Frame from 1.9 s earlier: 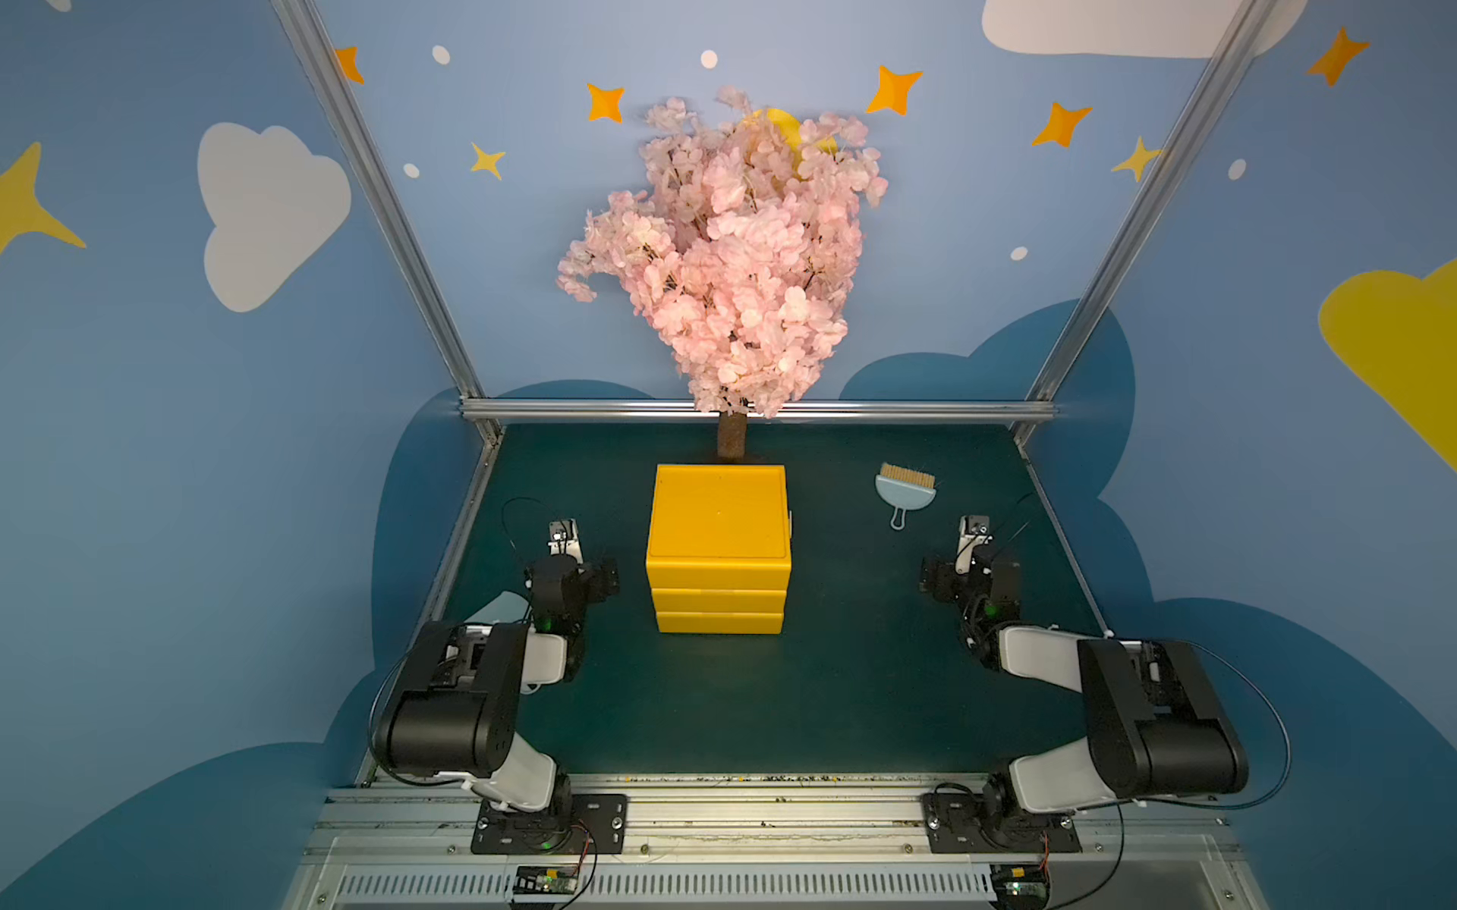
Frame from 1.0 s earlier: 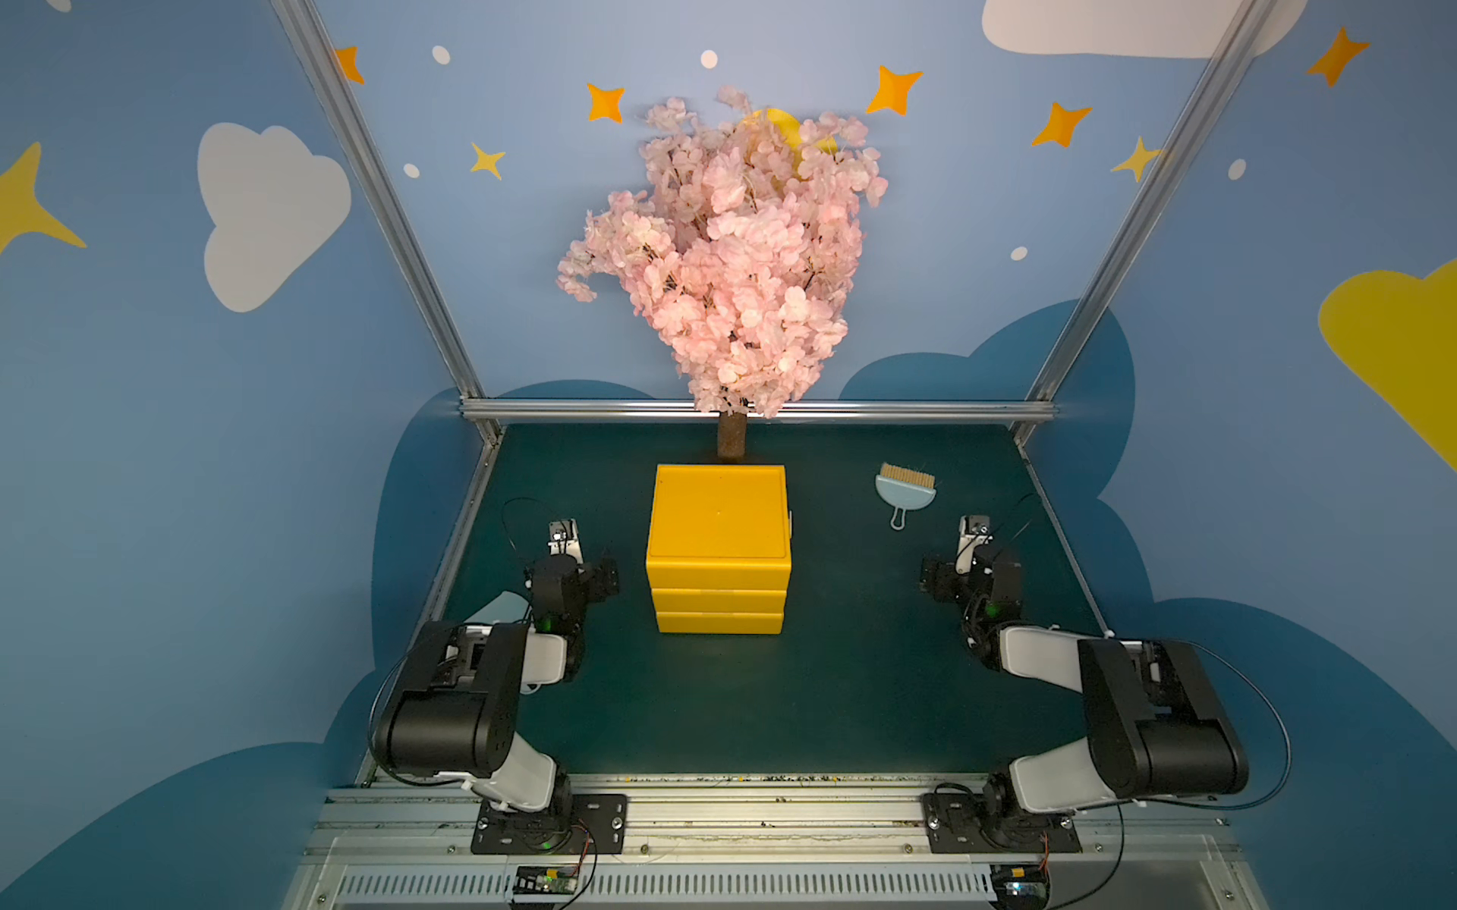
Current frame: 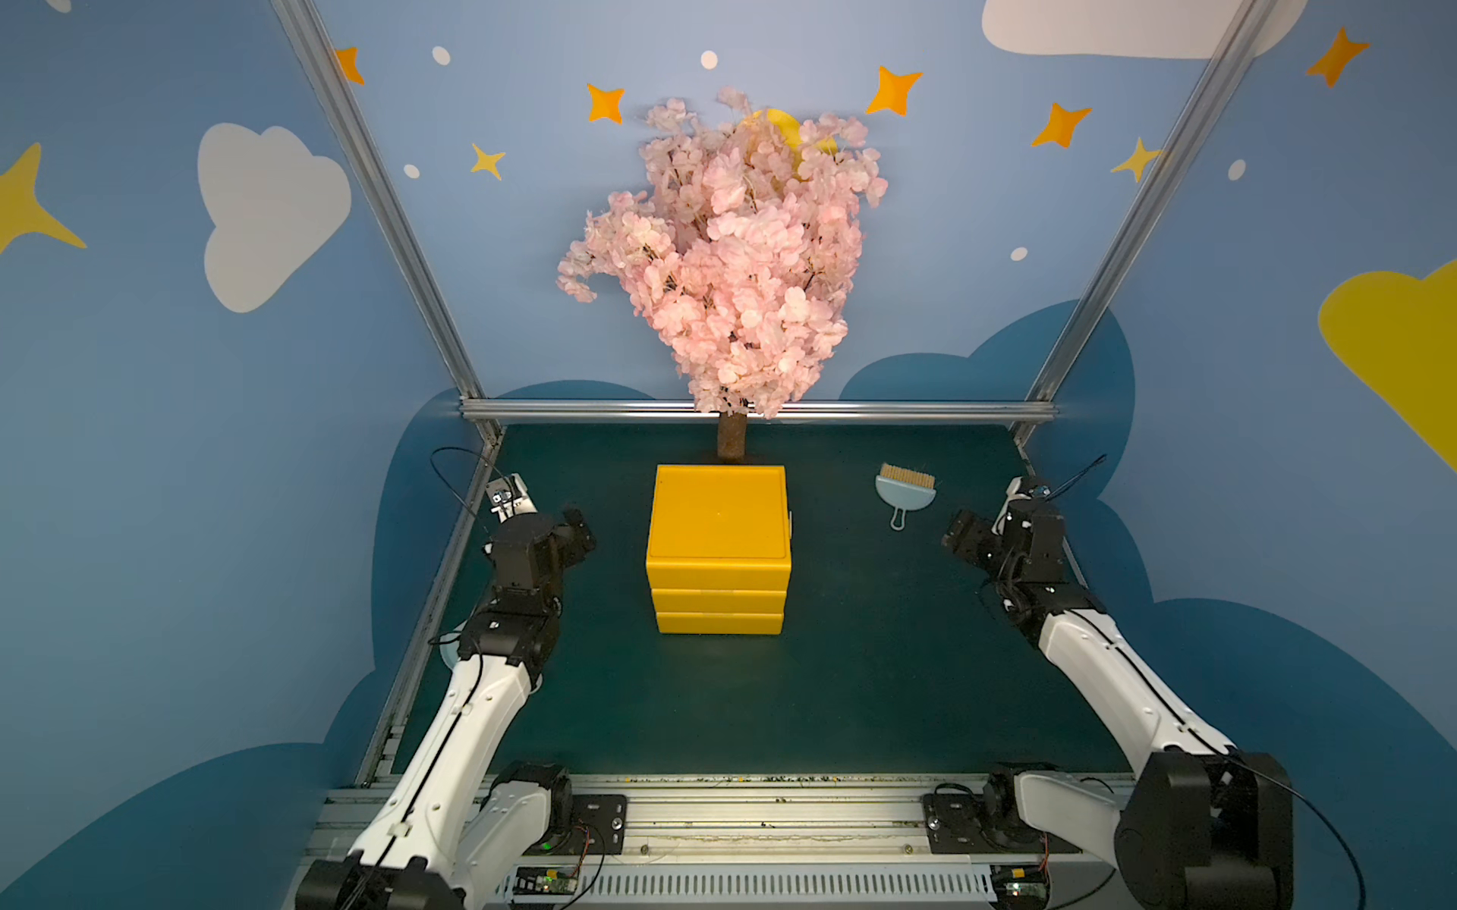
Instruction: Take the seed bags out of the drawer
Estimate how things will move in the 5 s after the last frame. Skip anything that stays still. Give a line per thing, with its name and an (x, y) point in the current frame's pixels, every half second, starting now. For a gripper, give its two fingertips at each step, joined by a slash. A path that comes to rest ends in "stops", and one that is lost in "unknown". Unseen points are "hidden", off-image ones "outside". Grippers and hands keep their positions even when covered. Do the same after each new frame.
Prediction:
yellow top drawer: (722, 530) (722, 530) (722, 530) (722, 530) (722, 530) (722, 530) (722, 530) (722, 530) (734, 530) (764, 530) (796, 530)
left gripper: (594, 541)/(578, 514) (648, 525)/(644, 514) (671, 519)/(669, 512) stops
right gripper: (943, 539)/(958, 514) (886, 547)/(892, 522) (837, 531)/(836, 511) (807, 528)/(807, 510) (795, 528)/(795, 507) (792, 528)/(792, 505) (792, 530)/(792, 506) (792, 527)/(792, 513) (804, 528)/(804, 519) (832, 531)/(832, 522) (862, 533)/(862, 523)

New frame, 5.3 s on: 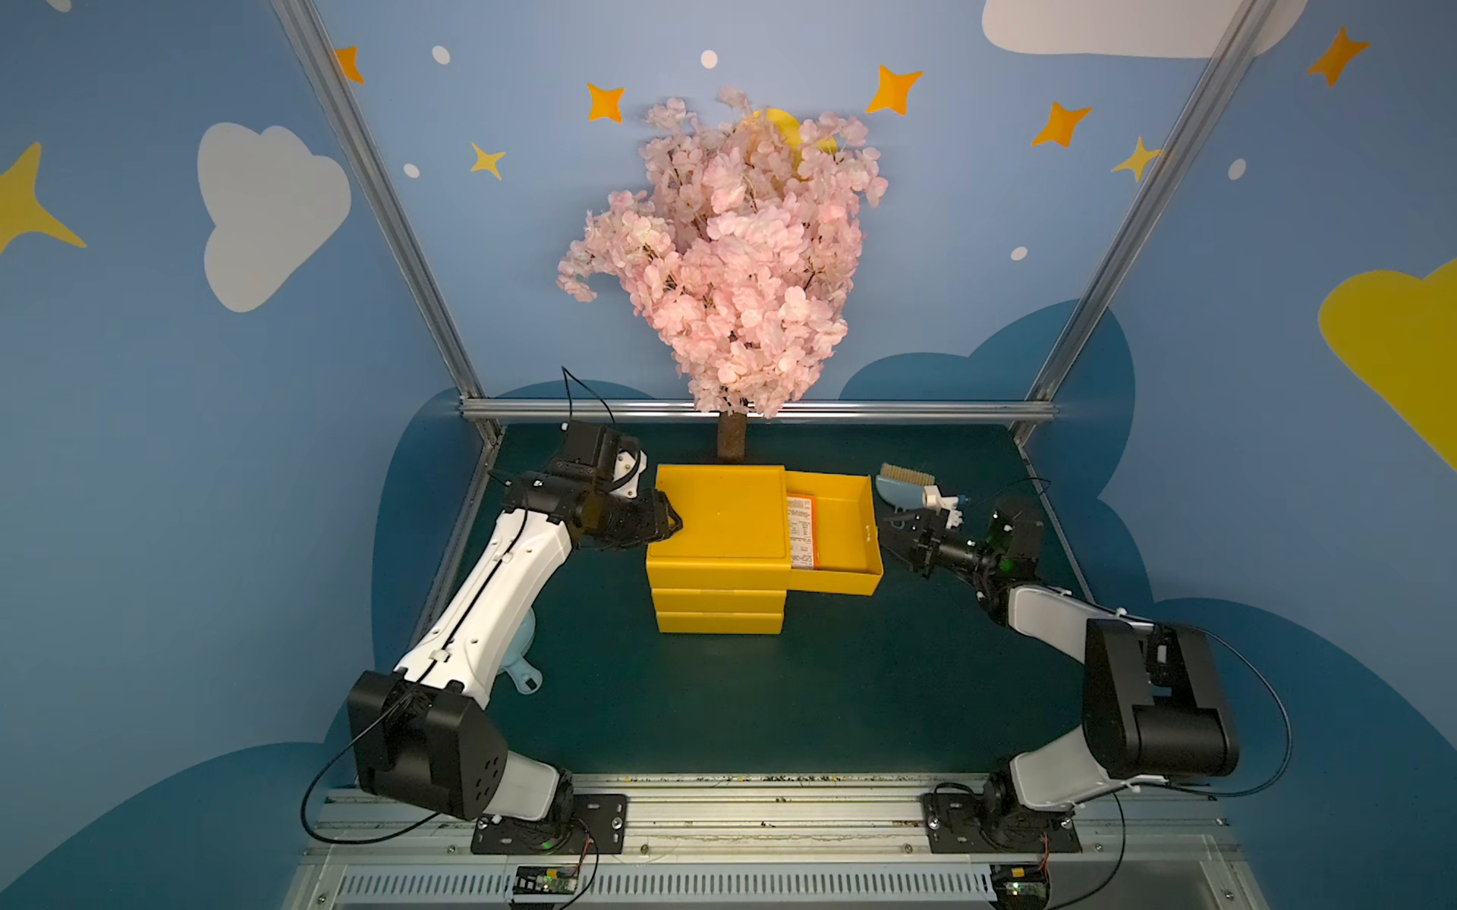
orange and white seed bag: (783, 535) (784, 535) (785, 535) (785, 535) (785, 535) (783, 535) (786, 532) (799, 526) (825, 516) stops
right gripper: (879, 535)/(879, 523) (884, 531)/(885, 519) (877, 523)/(879, 512) (830, 504)/(830, 497) (806, 509)/(805, 502) (804, 516)/(801, 510) (811, 512)/(809, 505) (818, 498)/(818, 491) (840, 484)/(840, 476) (846, 483)/(846, 473) (840, 496)/(839, 481)

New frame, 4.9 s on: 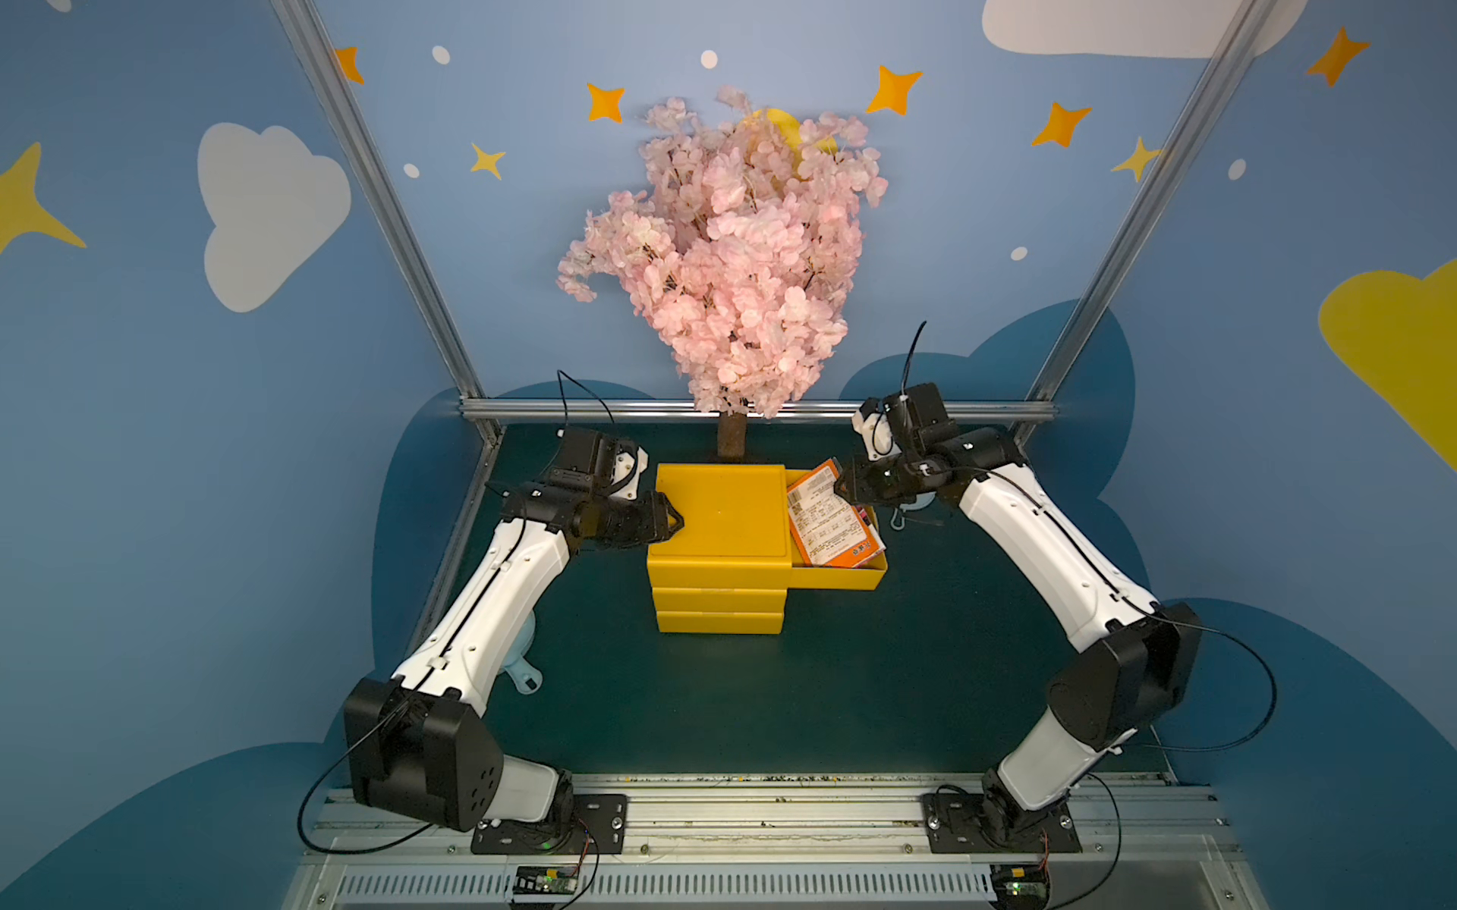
orange and white seed bag: (833, 516) (833, 516) (833, 516) (830, 517) (836, 509) (872, 484) (912, 479) (949, 511) (926, 551) (912, 580) (911, 587)
right gripper: (835, 494)/(835, 482) (861, 505)/(851, 475) (845, 516)/(835, 485) (842, 519)/(834, 491) (850, 512)/(847, 498) (892, 490)/(892, 480) (926, 487)/(926, 478) (954, 513)/(954, 504) (937, 538)/(936, 528) (927, 560)/(925, 549) (929, 541)/(929, 517)

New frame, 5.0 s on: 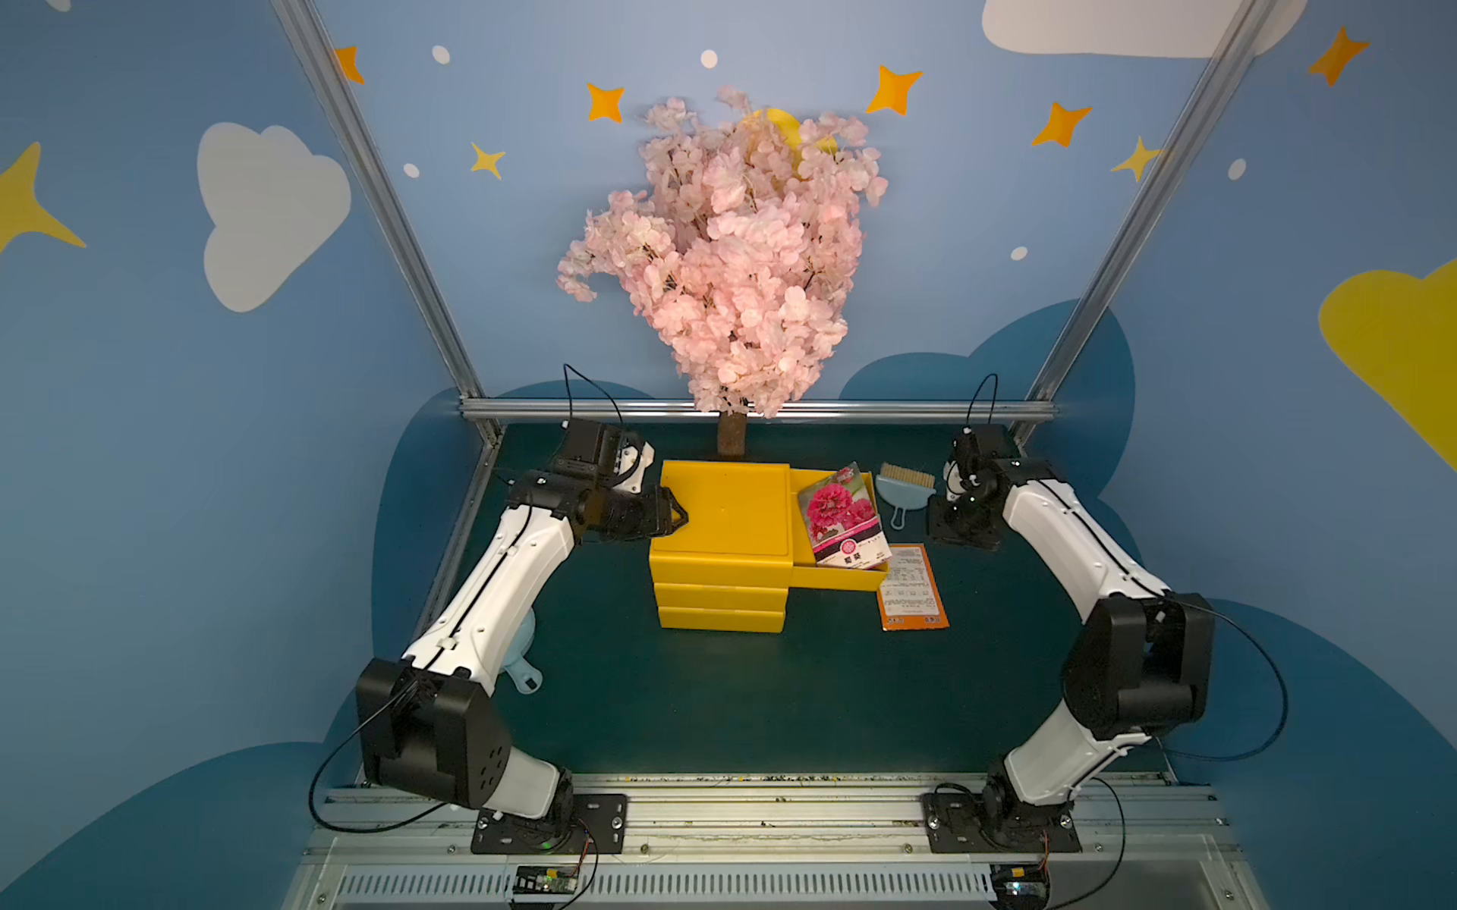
pink flower seed bag: (842, 516) (842, 516) (842, 516) (852, 511) (883, 496) (916, 507) (947, 541) (928, 565) (920, 578) stops
right gripper: (929, 539)/(929, 514) (897, 507)/(895, 479) (870, 507)/(868, 482) (872, 502)/(871, 485) (902, 485)/(901, 474) (932, 498)/(932, 488) (960, 534)/(960, 525) (938, 548)/(938, 538) (937, 558)/(934, 541) (924, 560)/(920, 537) (877, 547)/(877, 533)

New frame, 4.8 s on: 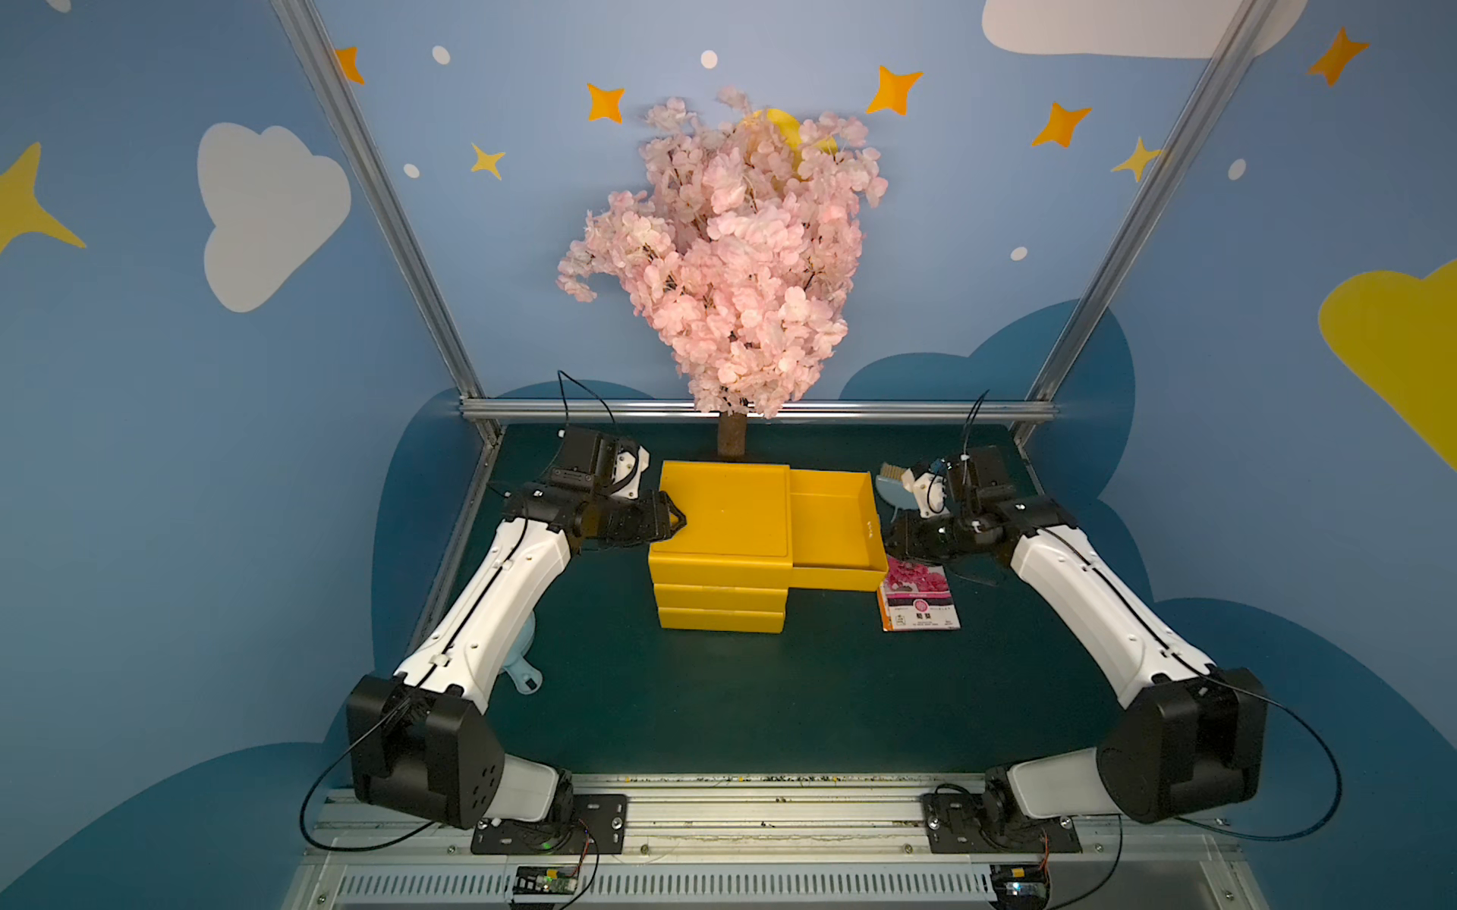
yellow top drawer: (820, 528) (788, 528) (763, 528) (735, 526) stops
right gripper: (888, 548)/(888, 532) (854, 544)/(854, 535) (831, 539)/(831, 530) (804, 535)/(804, 526) (797, 530)/(797, 521) (824, 545)/(824, 536) (836, 559)/(834, 541) (817, 556)/(815, 538) (806, 555)/(805, 536) stops

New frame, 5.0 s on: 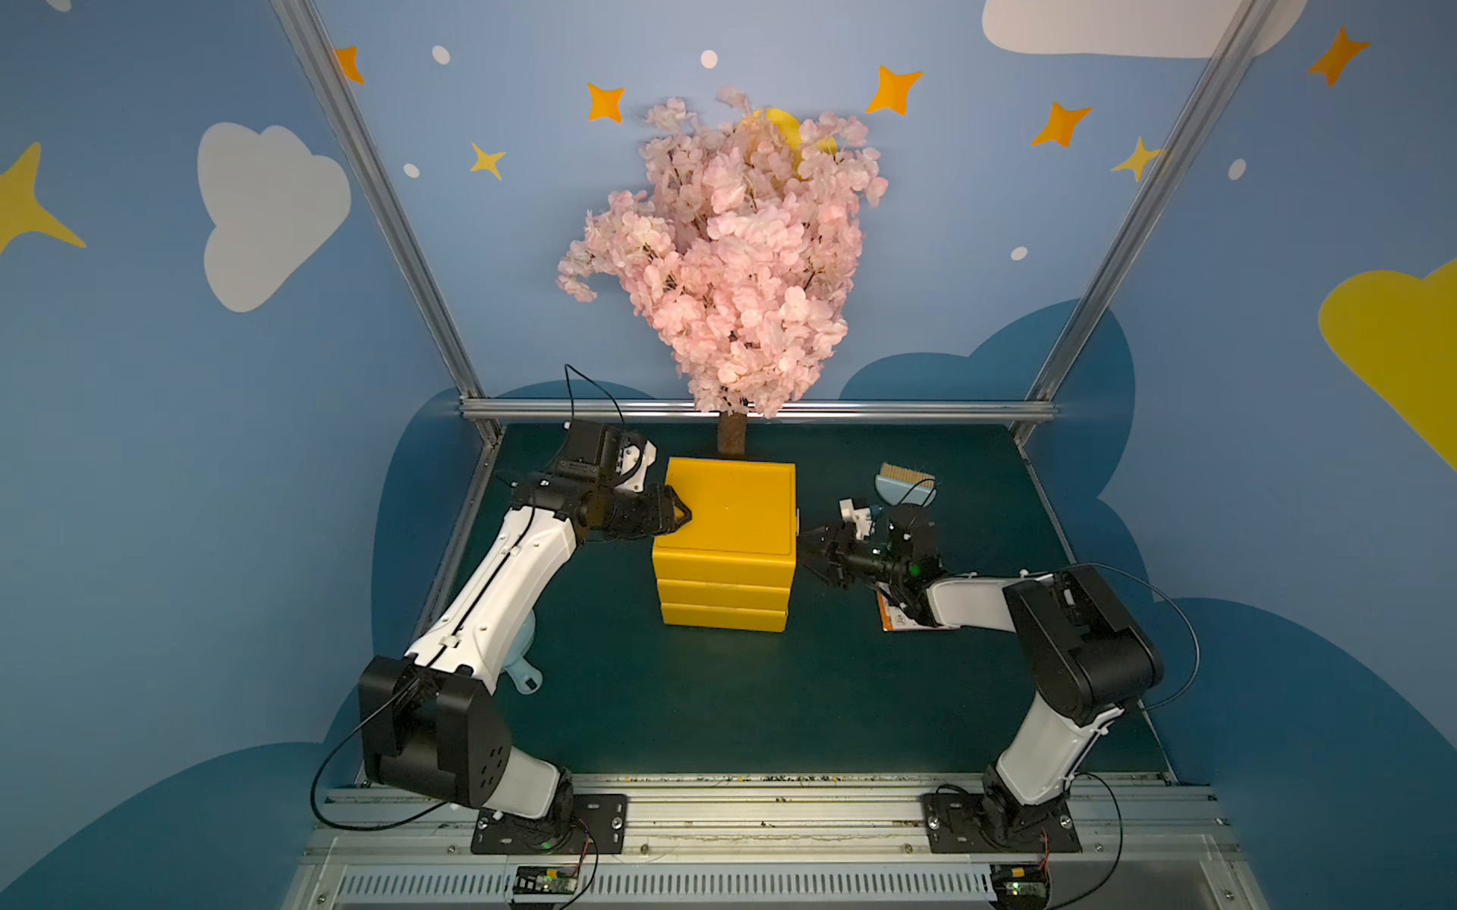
yellow middle drawer: (728, 551) (728, 551) (733, 551) (756, 552) (765, 553) (765, 553) (765, 553) (768, 553) (779, 551) (797, 550) (826, 548)
right gripper: (799, 562)/(799, 537) (799, 557)/(799, 539) (801, 551)/(801, 541) (827, 551)/(827, 541) (852, 549)/(852, 541) (832, 544)/(832, 536) (819, 540)/(819, 533) (822, 543)/(820, 535) (831, 546)/(829, 536) (846, 543)/(844, 534) (872, 541)/(870, 532)

